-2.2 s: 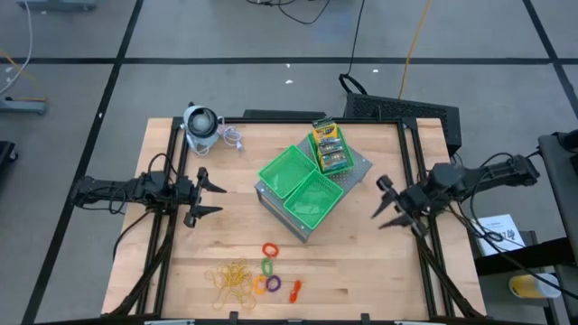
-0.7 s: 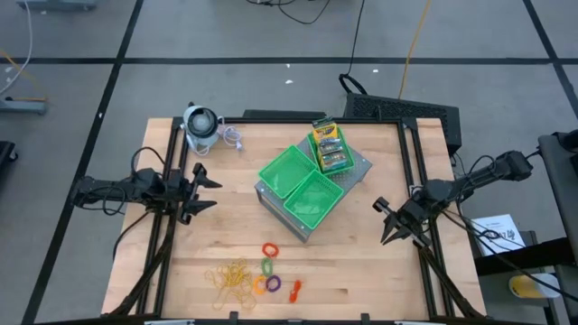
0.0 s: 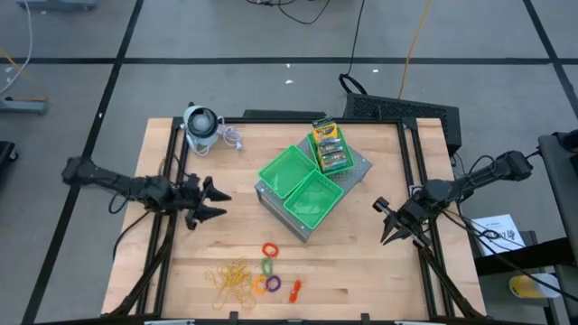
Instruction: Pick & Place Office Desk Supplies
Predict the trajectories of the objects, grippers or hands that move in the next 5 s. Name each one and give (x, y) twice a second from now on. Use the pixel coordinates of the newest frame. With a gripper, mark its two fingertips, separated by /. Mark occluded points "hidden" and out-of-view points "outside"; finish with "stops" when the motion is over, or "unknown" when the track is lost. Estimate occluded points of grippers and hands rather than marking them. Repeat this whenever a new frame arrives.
yellow rubber band: (238, 270) (238, 270) hidden hidden hidden hidden (252, 227) (261, 197) (273, 181) (286, 169) (289, 170)
robot's left gripper: (231, 200)/(227, 213) (246, 237)/(245, 253) (247, 265)/(250, 278) (242, 265)/(244, 272) (244, 267)/(244, 268) (253, 256)/(253, 256) (255, 226)/(255, 226) (264, 187)/(264, 188) (274, 149)/(275, 150) (288, 154)/(289, 155) (285, 151)/(290, 158)

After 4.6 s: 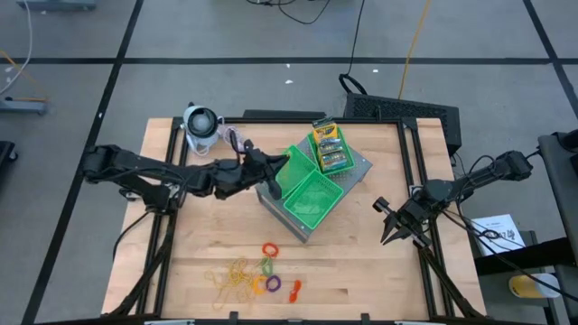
yellow rubber band: (288, 167) (289, 171) (289, 175) stops
robot's left gripper: (289, 155)/(289, 156) (284, 150)/(291, 159) (280, 165)/(286, 181) (252, 225)/(252, 243) (235, 253)/(239, 267) (225, 264)/(233, 275) (224, 264)/(236, 270) (219, 263)/(232, 268) (228, 264)/(232, 266) stops

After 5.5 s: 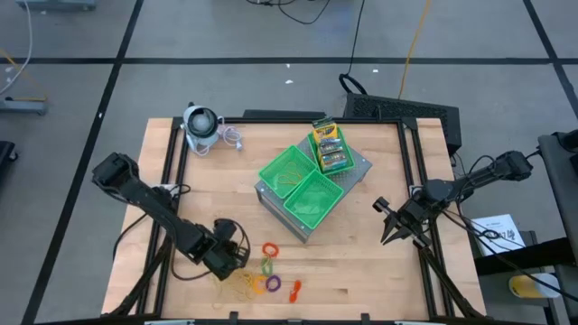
yellow rubber band: hidden (243, 248) (254, 218) (264, 196) (275, 184) (286, 172) (285, 169) (282, 168) (283, 172) (285, 174) (288, 175)
yellow rubber band: hidden (242, 262) (247, 253) (250, 249) stops
robot's left gripper: (236, 248)/(237, 248) (244, 220)/(244, 220) (259, 209)/(259, 209) (267, 176)/(267, 176) (279, 156)/(279, 157) (289, 159)/(290, 160) (287, 155)/(293, 162) (286, 158)/(294, 170) (285, 160)/(292, 168) (285, 160)/(293, 170) (289, 172)/(296, 181)

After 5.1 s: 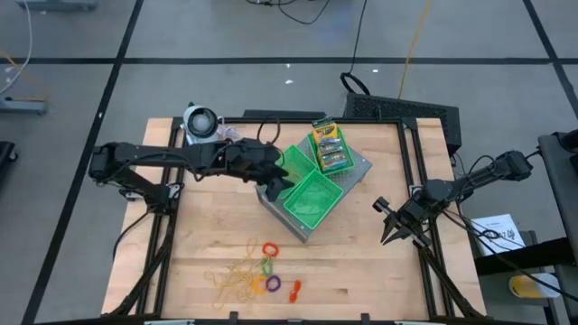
yellow rubber band: (250, 249) hidden hidden hidden hidden hidden hidden (250, 217) (262, 188) (279, 160) (290, 164)
robot's left gripper: (289, 173)/(295, 183) (271, 211)/(268, 228) (252, 249)/(256, 264) (248, 246)/(255, 259) (249, 244)/(255, 252) (252, 245)/(252, 245) (254, 228)/(254, 228) (251, 206)/(251, 207) (265, 184)/(265, 184) (282, 162)/(282, 163) (288, 160)/(291, 165)

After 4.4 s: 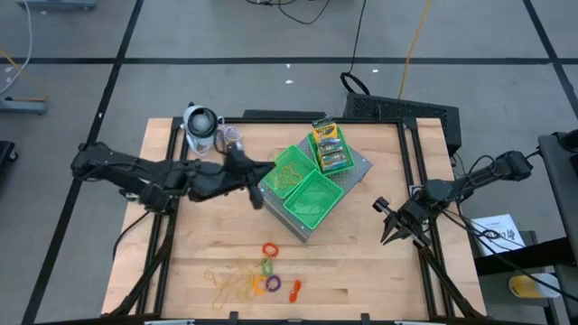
yellow rubber band: (275, 159) (291, 162) (286, 171) (284, 176) stops
robot's left gripper: (276, 163)/(276, 163) (289, 162)/(290, 163) (282, 159)/(290, 170) (271, 185)/(273, 200) (256, 243)/(255, 259) (255, 259)/(257, 273) (257, 262)/(261, 275) (258, 261)/(260, 267) (260, 260)/(261, 260) (265, 245)/(265, 246) (264, 231)/(264, 231)

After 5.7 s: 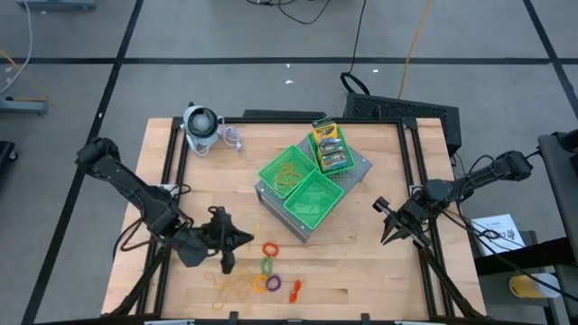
yellow rubber band: (250, 248) (245, 250) (240, 255) (240, 255) (245, 220) (273, 176) (282, 166) (285, 164) (287, 166) (286, 170) (290, 172)
robot's left gripper: (255, 238)/(255, 238) (241, 243)/(241, 243) (238, 256)/(238, 256) (235, 260)/(235, 260) (245, 219)/(244, 220) (270, 165)/(271, 166) (289, 154)/(289, 154) (287, 164)/(287, 164) (285, 161)/(289, 167) (281, 161)/(288, 169) (285, 166)/(290, 176)

